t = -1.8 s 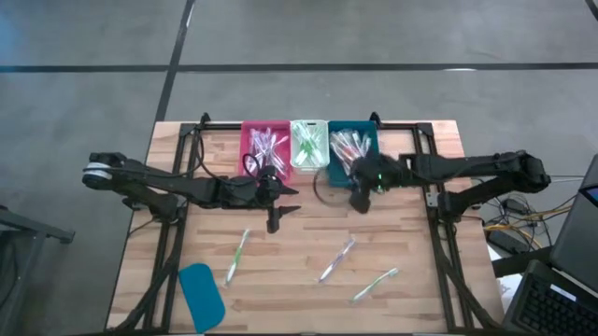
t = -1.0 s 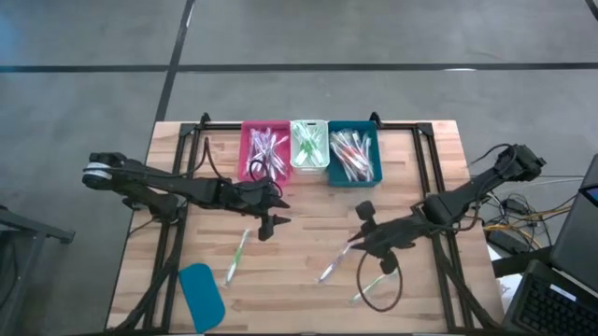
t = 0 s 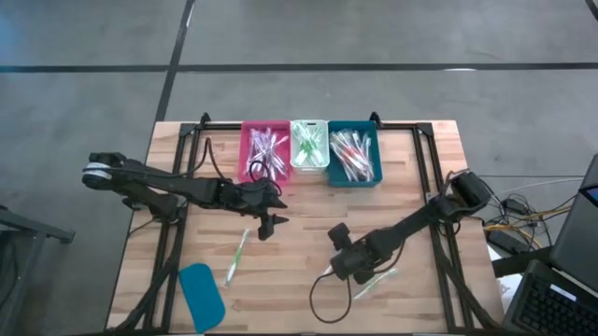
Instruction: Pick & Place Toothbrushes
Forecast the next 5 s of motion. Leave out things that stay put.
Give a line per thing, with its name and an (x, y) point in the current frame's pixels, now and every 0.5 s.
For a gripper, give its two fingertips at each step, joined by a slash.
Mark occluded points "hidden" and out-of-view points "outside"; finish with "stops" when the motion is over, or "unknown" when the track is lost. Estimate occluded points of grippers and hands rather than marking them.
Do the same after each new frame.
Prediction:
purple wrapped toothbrush: (337, 260) (338, 259) (329, 248) (306, 227) (301, 223) (295, 220) (294, 214) (293, 191) (275, 144) (262, 141) (259, 148)
robot's left gripper: (286, 207)/(288, 220) (285, 208)/(289, 219) (282, 227)/(287, 232) (285, 236)/(287, 241) (287, 234)/(289, 240) (287, 235)/(288, 238) (289, 234)/(290, 235) (294, 210)/(294, 211) (276, 160)/(277, 160) (260, 158)/(262, 158) (260, 159)/(267, 161)
robot's right gripper: (342, 259)/(336, 250) (343, 260)/(343, 259) (334, 248)/(334, 248) (312, 225)/(312, 225) (303, 220)/(303, 220) (298, 215)/(298, 214) (301, 215)/(300, 215) (325, 214)/(327, 206) (359, 189)/(366, 180) (367, 182)/(375, 175) (366, 183)/(375, 174)

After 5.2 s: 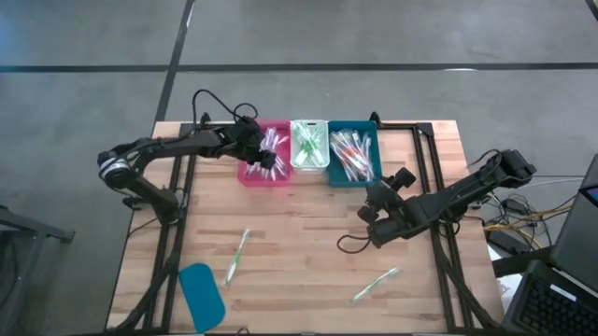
green wrapped toothbrush: (237, 257) (237, 257) (237, 257) (237, 257) (237, 257) (236, 258) (237, 249) (258, 231) (286, 217) (303, 208) (318, 205)
robot's left gripper: (267, 159)/(274, 162) (260, 184)/(266, 189) (246, 229)/(251, 236) (237, 236)/(244, 243) (239, 240)/(246, 247) (238, 240)/(243, 246) (245, 238)/(245, 239) (267, 228)/(267, 228) (291, 211)/(291, 211) (305, 203)/(305, 203) (325, 203)/(325, 203)
robot's right gripper: (366, 183)/(375, 174) (367, 184)/(375, 176) (365, 185)/(375, 176) (365, 190)/(375, 179) (364, 190)/(375, 178) (365, 189)/(374, 179) (365, 190)/(375, 178) (349, 202)/(357, 190) (329, 223)/(333, 208) (324, 223)/(328, 205) (323, 216)/(327, 201)

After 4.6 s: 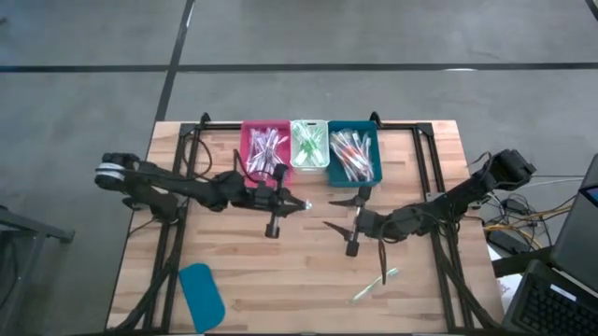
green wrapped toothbrush: (306, 206) (320, 205) (332, 203) (333, 200) (325, 164) (320, 122) (306, 125) (307, 137) (308, 141) stops
robot's left gripper: (309, 205)/(309, 205) (329, 202)/(329, 202) (333, 200)/(332, 201) (322, 182)/(322, 198) (300, 188)/(299, 205) (287, 196)/(285, 213) stops
robot's right gripper: (324, 221)/(328, 203) (323, 216)/(327, 201) (325, 208)/(326, 207) (327, 203)/(327, 202) (324, 171)/(324, 170) (324, 137)/(324, 136) (312, 138)/(313, 137) (312, 149)/(313, 149) (312, 148)/(318, 144) (323, 149)/(328, 142) (334, 186)/(335, 180)

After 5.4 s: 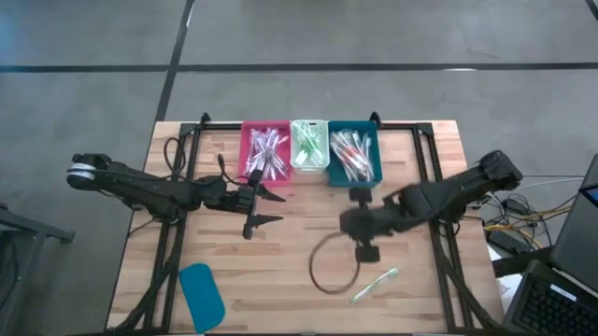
green wrapped toothbrush: (375, 286) (375, 286) (375, 286) (375, 286) (376, 284) (377, 277) (366, 255) (346, 194) (324, 156) (316, 144) (311, 142)
robot's left gripper: (285, 200)/(283, 217) (285, 200)/(283, 217) (285, 200)/(283, 217) (285, 200)/(283, 217) (285, 200)/(283, 217) (285, 201)/(283, 217) (284, 202)/(282, 218) (284, 200)/(282, 216) (272, 173)/(275, 188) (256, 170)/(258, 185) (241, 171)/(242, 186)
robot's right gripper: (344, 228)/(343, 225) (368, 258)/(367, 255) (374, 272)/(372, 263) (376, 284)/(373, 272) (379, 288)/(376, 278) (376, 283)/(376, 282) (364, 256)/(364, 255) (343, 198)/(342, 197) (335, 157)/(335, 157) (323, 142)/(323, 142) (316, 136)/(315, 136)

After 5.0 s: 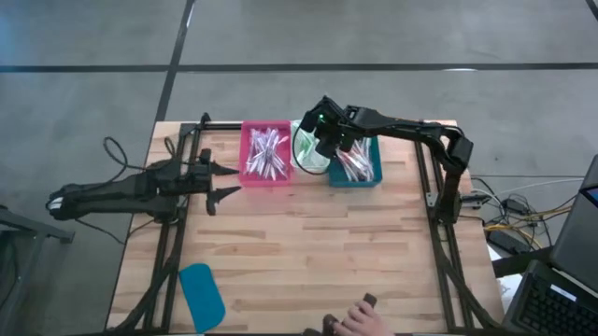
robot's left gripper: (241, 171)/(242, 186) (232, 178)/(233, 192) (231, 180)/(232, 194) (239, 192)/(238, 205) (238, 198)/(237, 212) stops
robot's right gripper: (316, 136)/(315, 136) (312, 141)/(312, 141) (310, 138)/(305, 131) (306, 155)/(302, 145) (306, 193)/(306, 193) (315, 213)/(315, 213) (327, 208)/(327, 208) (344, 205)/(344, 205) (356, 201)/(356, 201) (371, 198)/(371, 197) (380, 195)/(380, 195)

